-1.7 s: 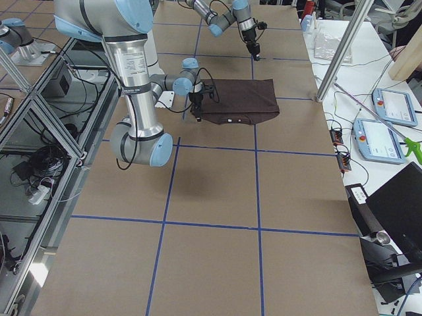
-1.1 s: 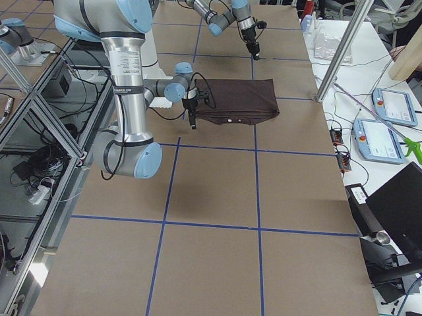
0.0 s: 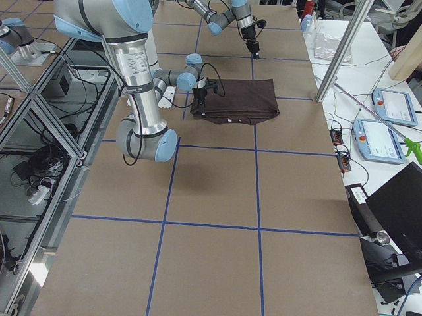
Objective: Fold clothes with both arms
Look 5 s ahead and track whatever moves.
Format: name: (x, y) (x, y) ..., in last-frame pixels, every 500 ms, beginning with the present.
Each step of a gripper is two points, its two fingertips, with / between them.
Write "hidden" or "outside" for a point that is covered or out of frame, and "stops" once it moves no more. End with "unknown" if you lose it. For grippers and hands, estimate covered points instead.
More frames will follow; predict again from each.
robot's right gripper: (203, 109)/(204, 118) (203, 117)/(205, 126) (204, 119)/(205, 128) (219, 109)/(220, 118) (235, 112)/(236, 120) (236, 116)/(238, 125) (229, 102)/(226, 112) (215, 97)/(208, 106) (210, 103)/(201, 110) (207, 107)/(199, 115) (204, 108)/(196, 115)

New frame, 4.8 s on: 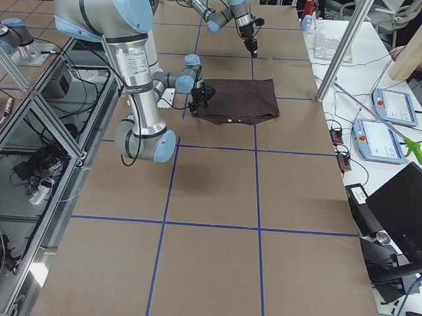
robot's left gripper: (253, 58)/(255, 58) (253, 57)/(255, 58) (253, 57)/(255, 58) (253, 57)/(255, 58) (253, 57)/(255, 58) (253, 57)/(255, 58) (253, 57)/(255, 58) (253, 57)/(255, 57) (253, 57)/(255, 57) (253, 57)/(255, 57) (239, 56)/(241, 56)
robot's right gripper: (206, 108)/(197, 115) (203, 109)/(195, 115) (201, 111)/(196, 115) (198, 113)/(198, 113) (197, 110)/(197, 111) (199, 110)/(194, 114) (198, 110)/(191, 116) (197, 111)/(191, 116) (196, 113)/(193, 115) (196, 112)/(195, 112) (195, 108)/(195, 108)

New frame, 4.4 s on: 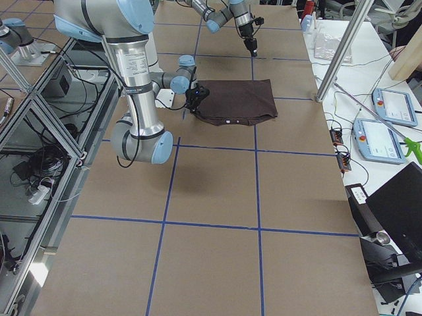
robot's left gripper: (253, 57)/(255, 57) (246, 56)/(248, 55) (219, 64)/(222, 64) (200, 72)/(204, 74) (196, 77)/(198, 79) (194, 79)/(196, 82) (194, 81)/(194, 81) (194, 74)/(194, 75) (192, 68)/(192, 68) (206, 60)/(206, 60) (229, 60)/(229, 60)
robot's right gripper: (195, 113)/(195, 113) (196, 109)/(195, 109) (195, 107)/(195, 108) (195, 107)/(195, 107) (195, 106)/(195, 107) (195, 106)/(195, 107) (195, 106)/(194, 107) (195, 103)/(194, 104) (190, 95)/(190, 96) (201, 92)/(201, 93) (227, 92)/(227, 92)

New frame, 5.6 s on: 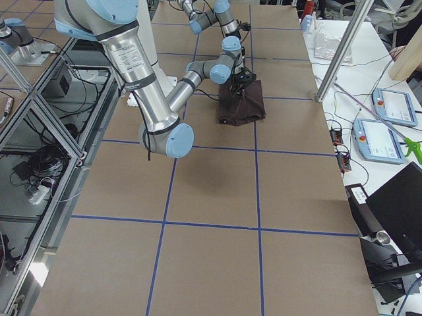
dark brown shirt: (241, 99) (245, 98) (250, 96) stops
robot's left gripper: (247, 65)/(247, 65) (271, 68)/(271, 68) (274, 58)/(279, 61) (267, 38)/(267, 44) outside/(262, 3) outside outside outside outside outside outside
robot's right gripper: (244, 98)/(244, 98) (271, 105)/(268, 109) (286, 104)/(279, 116) (286, 123)/(281, 138) (287, 156)/(286, 175) (273, 189)/(273, 211) (260, 198)/(260, 221) (251, 188)/(252, 209) (247, 185)/(249, 206) (246, 185)/(248, 206) (244, 186)/(245, 208)

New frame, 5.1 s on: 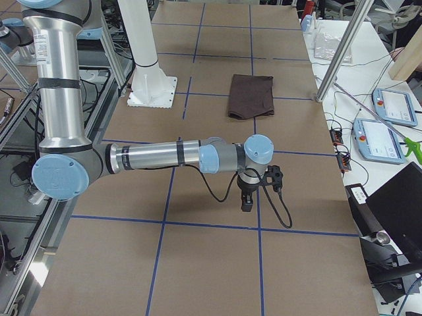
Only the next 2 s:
robot's right gripper: (243, 186)/(244, 208) (240, 188)/(241, 210) (238, 190)/(239, 212) stops

